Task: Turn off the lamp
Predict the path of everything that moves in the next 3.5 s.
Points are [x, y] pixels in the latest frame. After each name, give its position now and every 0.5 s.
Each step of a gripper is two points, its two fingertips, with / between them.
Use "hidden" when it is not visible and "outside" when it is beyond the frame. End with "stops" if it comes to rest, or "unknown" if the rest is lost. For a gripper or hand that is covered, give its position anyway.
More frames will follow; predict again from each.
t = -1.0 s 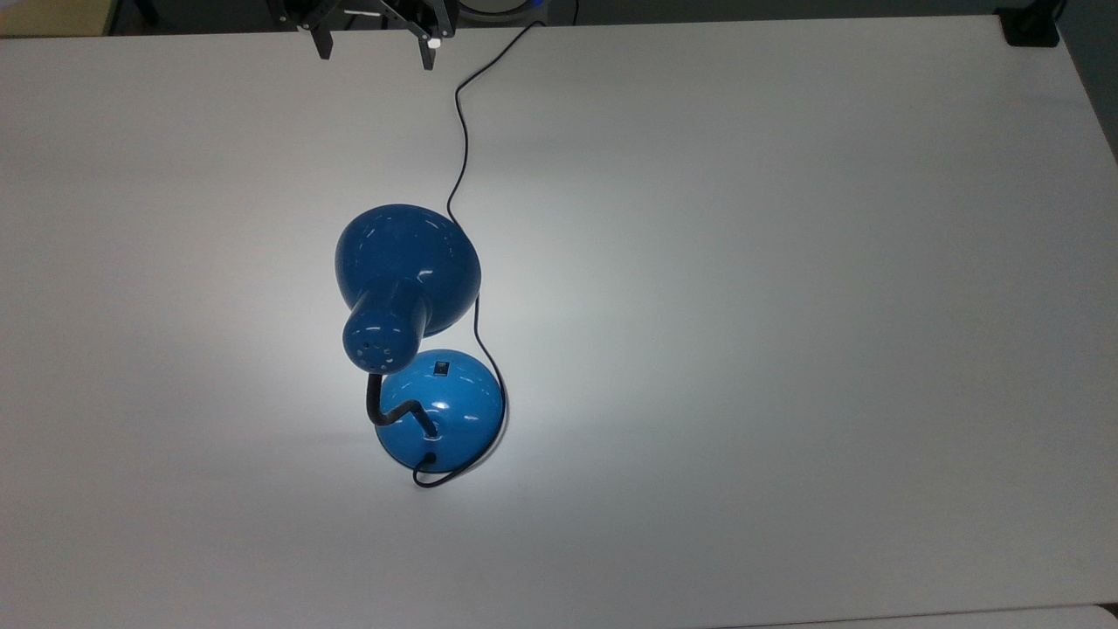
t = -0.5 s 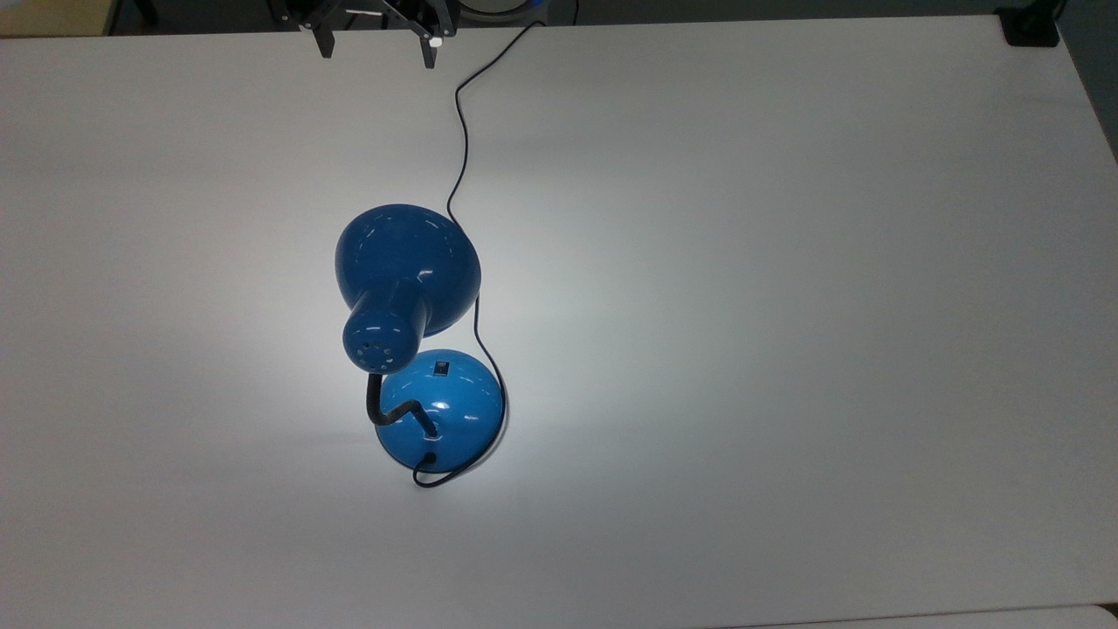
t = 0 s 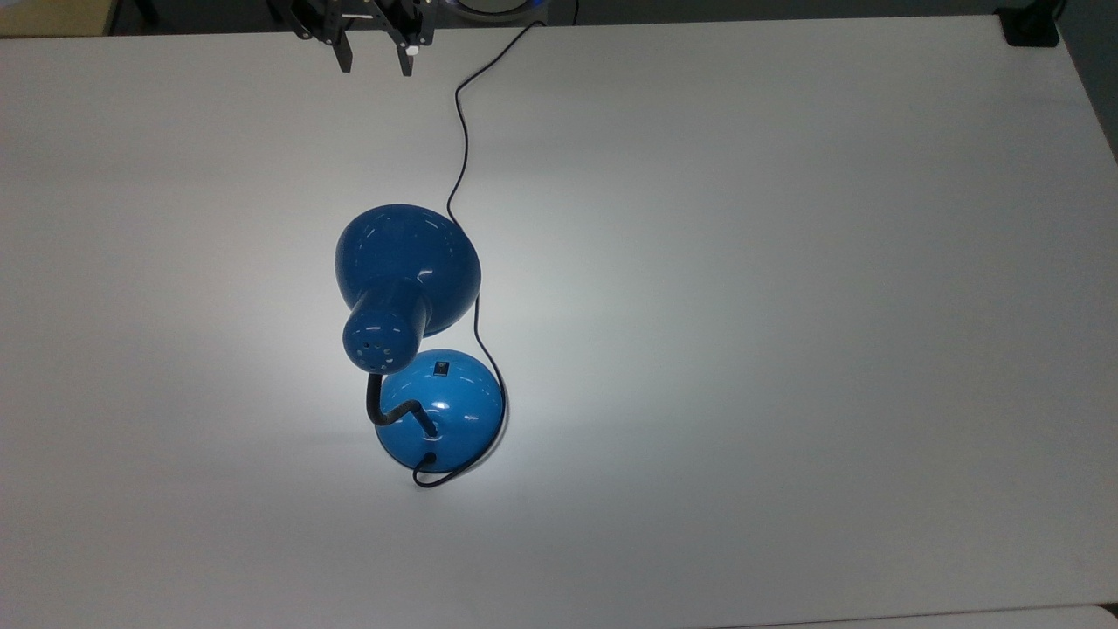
black robot gripper: [346, 70]/[407, 75] [376, 124]/[387, 124] [387, 261]/[397, 261] [415, 321]/[424, 321] [432, 361]/[441, 361] [438, 373]/[447, 373] [429, 304]/[447, 306] [401, 163]/[463, 172]

